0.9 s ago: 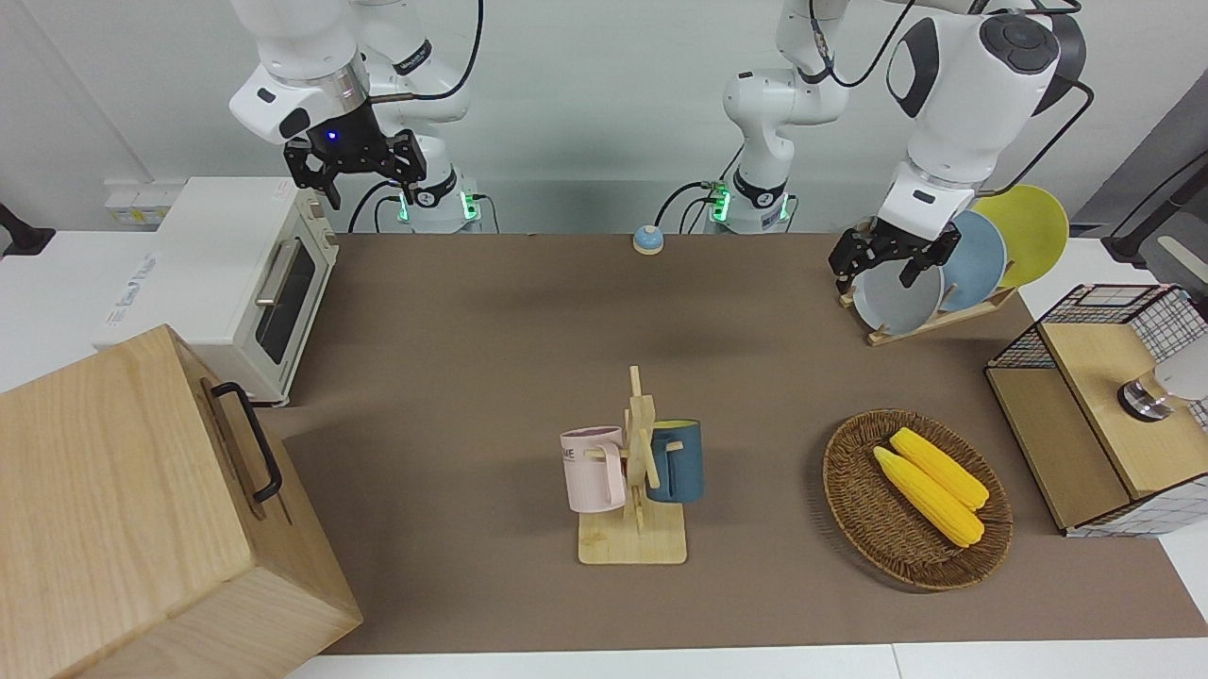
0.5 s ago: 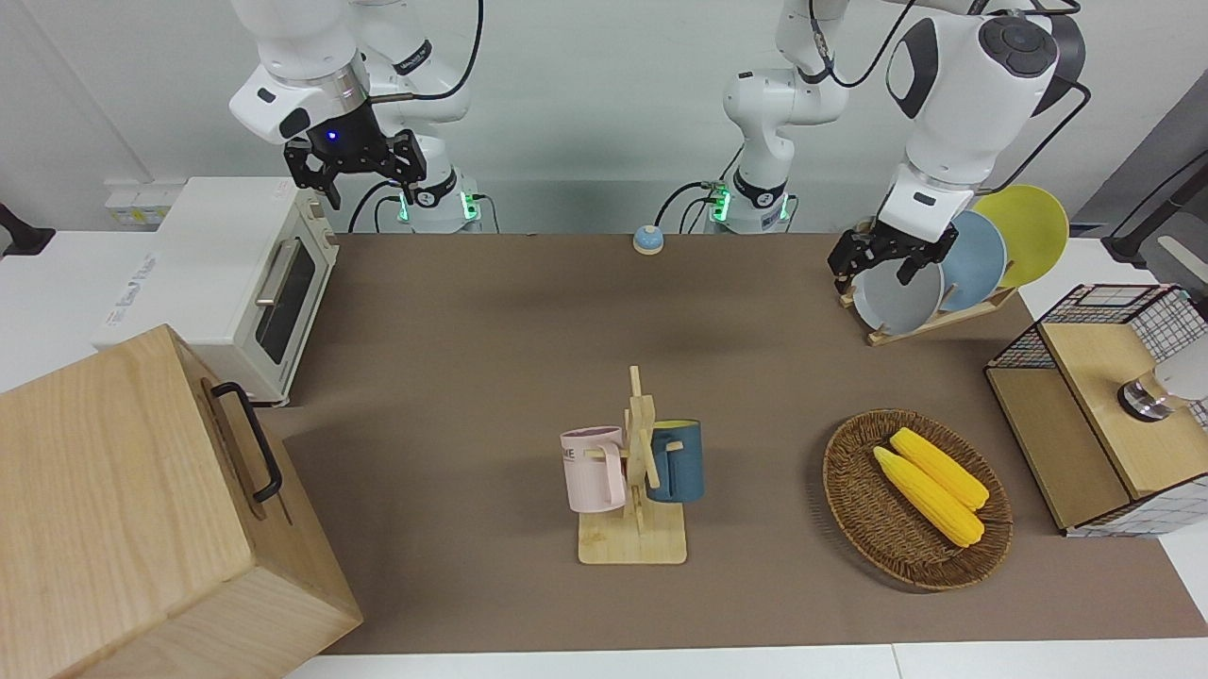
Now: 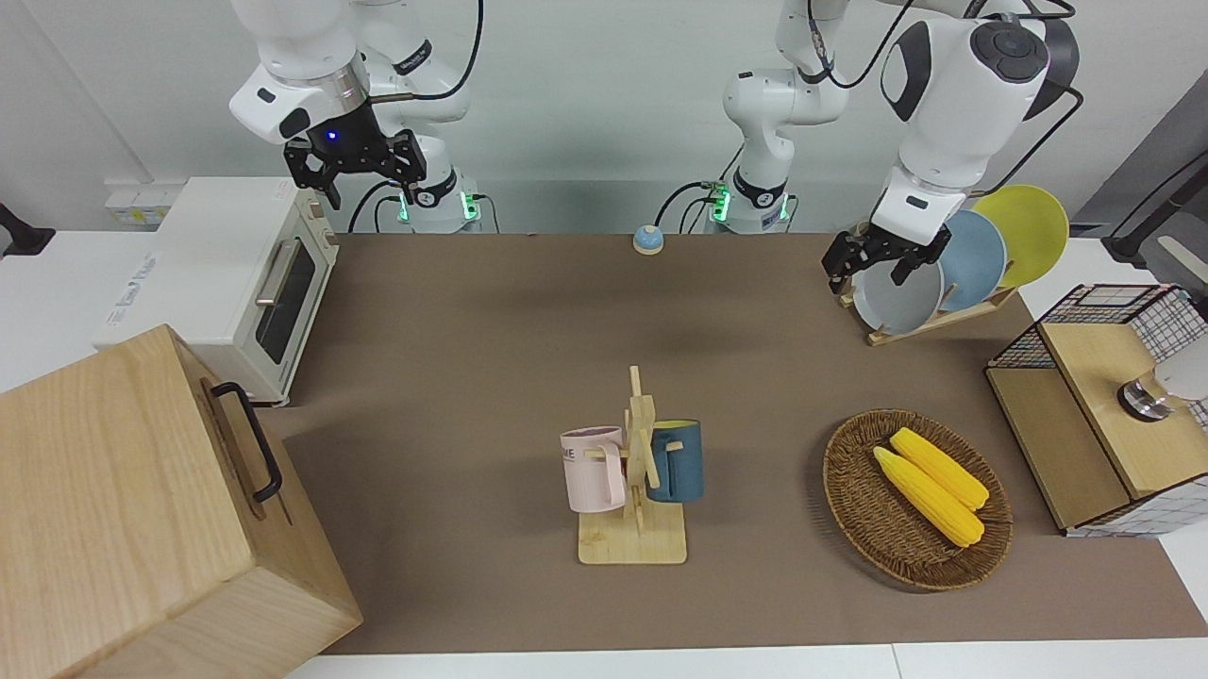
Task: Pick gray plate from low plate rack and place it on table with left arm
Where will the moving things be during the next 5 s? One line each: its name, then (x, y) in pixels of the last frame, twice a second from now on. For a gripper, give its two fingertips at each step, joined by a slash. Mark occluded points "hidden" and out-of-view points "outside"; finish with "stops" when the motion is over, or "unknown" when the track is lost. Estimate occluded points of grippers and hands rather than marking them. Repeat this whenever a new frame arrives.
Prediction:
gray plate: (897, 289) (897, 289) (897, 289) (897, 289) (897, 288) (897, 286) (904, 277) (901, 264) (848, 282) (793, 302) (753, 315)
right gripper: (834, 290)/(897, 283) (847, 296)/(912, 286) (864, 293)/(930, 282) (889, 269)/(951, 261) (895, 260)/(947, 254) (900, 254)/(927, 252) (908, 243)/(920, 243) (906, 230)/(918, 232) (860, 250)/(869, 256) (813, 271)/(820, 281) (777, 286)/(783, 299)

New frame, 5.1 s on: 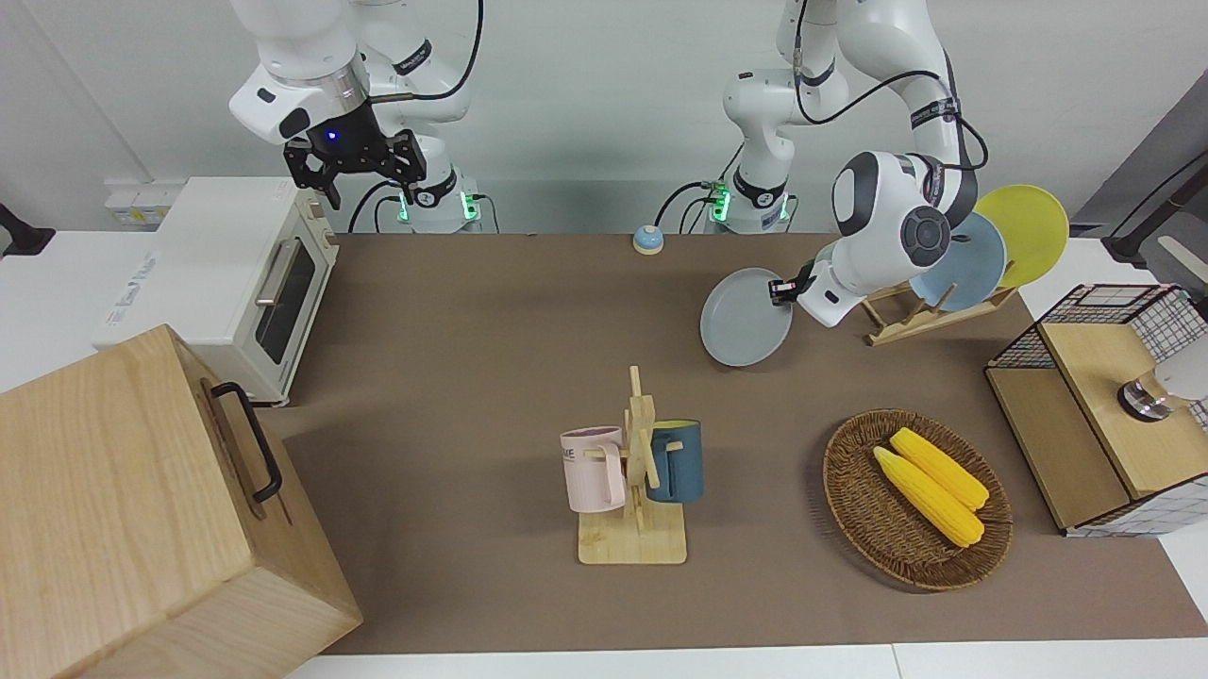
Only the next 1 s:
right gripper: (770, 289)/(776, 302) (773, 293)/(782, 309) (819, 306)/(874, 298)

